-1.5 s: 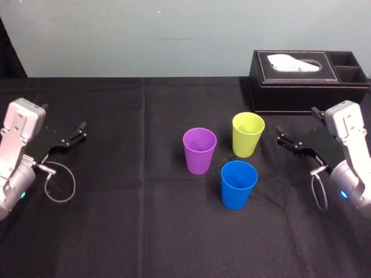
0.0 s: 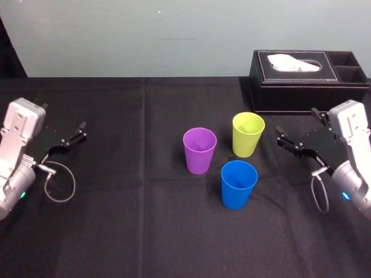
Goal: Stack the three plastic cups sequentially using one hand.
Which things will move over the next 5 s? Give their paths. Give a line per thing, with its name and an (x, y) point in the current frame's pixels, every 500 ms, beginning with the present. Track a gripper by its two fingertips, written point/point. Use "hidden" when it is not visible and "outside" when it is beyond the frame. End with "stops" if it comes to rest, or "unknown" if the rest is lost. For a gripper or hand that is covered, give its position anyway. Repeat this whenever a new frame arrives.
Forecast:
blue plastic cup: (238, 184) (238, 184) (238, 184) (238, 184) (238, 184) (238, 183) (237, 183) (237, 174) (238, 152) (240, 130) (243, 115)
robot's right gripper: (278, 128)/(311, 112) (284, 163)/(314, 145) (261, 209)/(286, 186) (236, 207)/(261, 185) (229, 200)/(255, 179) (223, 193)/(249, 173) (213, 192)/(238, 172) (215, 191)/(237, 173) (217, 188)/(235, 174) (217, 152)/(237, 136) (221, 109)/(242, 95)

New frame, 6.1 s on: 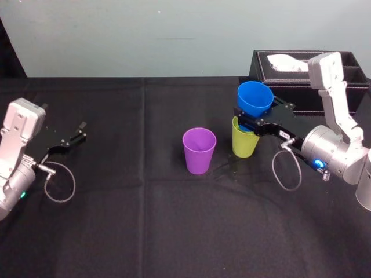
blue plastic cup: (254, 105) (252, 112) (250, 120) (249, 125) (248, 129) stops
robot's right gripper: (236, 108)/(256, 98) (235, 113)/(255, 103) (233, 115)/(255, 105) (231, 116)/(259, 103) (232, 114)/(260, 101) (235, 112)/(263, 97) (235, 148)/(261, 130) (215, 178)/(241, 157) (204, 176)/(229, 156) (195, 171)/(221, 153) (192, 166)/(218, 150)

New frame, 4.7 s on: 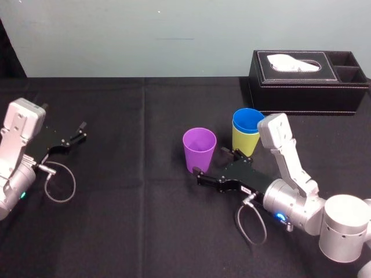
purple plastic cup: (199, 150) (199, 150) (199, 150) (199, 150) (199, 149) (199, 149) (202, 146) (212, 130) (236, 104) (258, 94) (258, 101)
robot's right gripper: (194, 169)/(220, 152) (190, 165)/(216, 149) (188, 160)/(214, 144) (186, 155)/(213, 140) (184, 154)/(211, 139) (185, 153)/(210, 139) (188, 152)/(208, 141) (196, 134)/(217, 122) (223, 105)/(245, 93) (244, 99)/(266, 88) (243, 106)/(265, 96)

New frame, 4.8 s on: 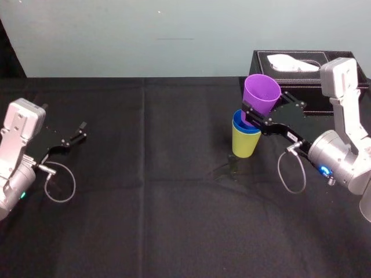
purple plastic cup: (260, 99) (255, 104) (252, 105) (250, 118) (249, 126) stops
robot's right gripper: (244, 103)/(267, 93) (240, 108)/(262, 98) (237, 109)/(259, 99) (234, 112)/(264, 98) (239, 109)/(269, 96) (278, 95)/(313, 91) (286, 102)/(321, 100) stops

